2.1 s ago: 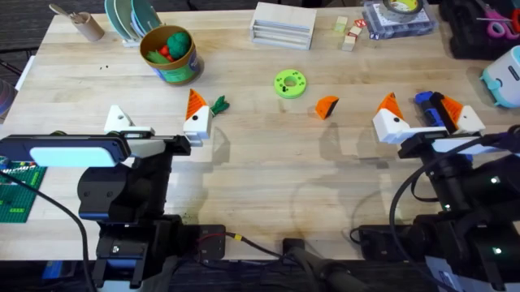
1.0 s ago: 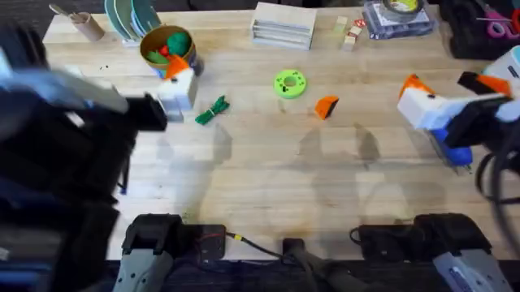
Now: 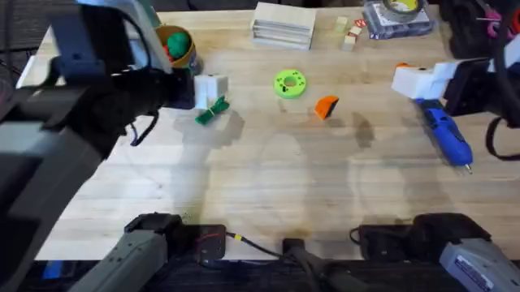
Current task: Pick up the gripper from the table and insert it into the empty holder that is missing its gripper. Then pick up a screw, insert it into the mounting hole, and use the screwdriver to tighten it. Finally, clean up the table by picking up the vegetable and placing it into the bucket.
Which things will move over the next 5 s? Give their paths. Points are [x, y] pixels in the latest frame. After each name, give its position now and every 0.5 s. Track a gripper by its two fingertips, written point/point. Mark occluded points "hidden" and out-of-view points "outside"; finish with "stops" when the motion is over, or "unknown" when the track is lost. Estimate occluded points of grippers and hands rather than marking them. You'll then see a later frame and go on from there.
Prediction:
left gripper: [150, 73]/[207, 81] [169, 98]/[215, 103] [151, 68]/[209, 73] [108, 34]/[197, 32] [71, 12]/[189, 5] [74, 17]/[194, 22] [68, 8]/[192, 11] [97, 42]/[204, 43] [126, 75]/[216, 76] [149, 101]/[226, 101] [149, 101]/[226, 101]

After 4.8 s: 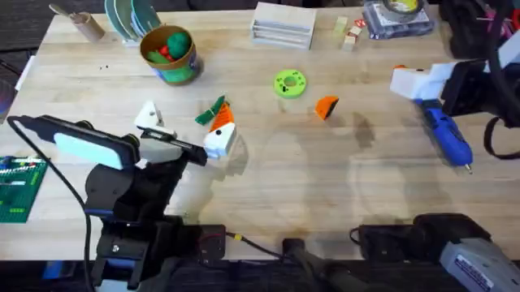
orange gripper fingertip: [327, 107] [327, 107] [327, 107] [327, 107] [327, 107] [327, 107] [327, 107] [327, 107] [327, 107] [320, 104] [303, 97]
left gripper: [149, 101]/[226, 101] [149, 101]/[226, 101] [172, 100]/[245, 115] [194, 106]/[260, 137] [212, 110]/[271, 154] [217, 112]/[274, 161] stops
right gripper: [400, 66]/[458, 65] [400, 66]/[458, 65] [400, 66]/[458, 65] [392, 90]/[439, 83] [374, 118]/[409, 104] [323, 106]/[348, 91] [318, 108]/[341, 92] [319, 110]/[341, 95] [321, 112]/[338, 99] [316, 107]/[325, 101] [299, 96]/[306, 97]

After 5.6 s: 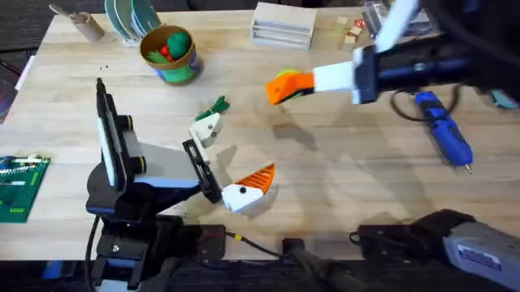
orange gripper fingertip: [282, 88] [262, 103] [242, 118] [225, 125] [216, 121] [210, 122] [201, 118] [214, 122] [225, 129] stops
left gripper: [219, 114]/[275, 162] [218, 113]/[274, 162] [218, 113]/[273, 161] [212, 111]/[270, 155] [204, 108]/[266, 145] [202, 107]/[265, 144] [193, 105]/[258, 134] [206, 108]/[267, 146] [249, 123]/[274, 162] stops
right gripper: [278, 84]/[284, 92] [260, 96]/[267, 106] [243, 109]/[251, 119] [227, 115]/[236, 125] [215, 111]/[224, 123] [204, 112]/[213, 124] [193, 109]/[202, 120] [206, 106]/[221, 120] [212, 93]/[232, 107] [237, 49]/[253, 63] [266, 69]/[285, 72]

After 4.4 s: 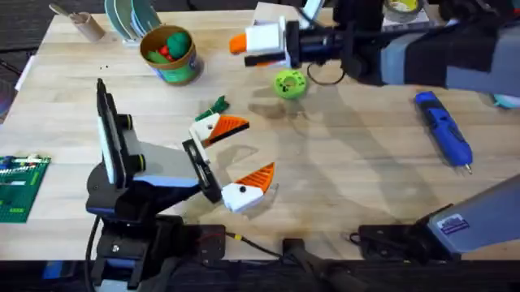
right gripper: [230, 45]/[245, 62] [266, 65]/[285, 69] [264, 85]/[283, 86] [265, 97]/[283, 92] [269, 99]/[286, 90] [274, 97]/[286, 90] [277, 99]/[289, 91] stops

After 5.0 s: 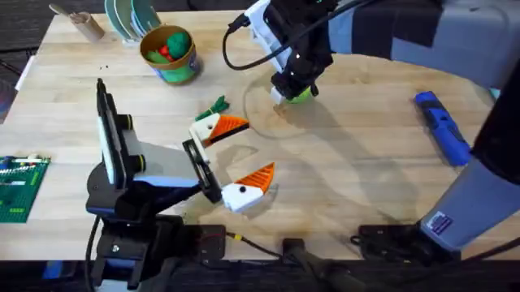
right gripper: [279, 102]/[291, 93] [280, 102]/[290, 94] [280, 101]/[290, 94] [281, 101]/[290, 94] [281, 101]/[289, 94] [282, 100]/[289, 94] [286, 93]/[291, 90] [287, 85]/[292, 82] [266, 95]/[271, 92] [225, 123]/[231, 120] [210, 127]/[215, 124]

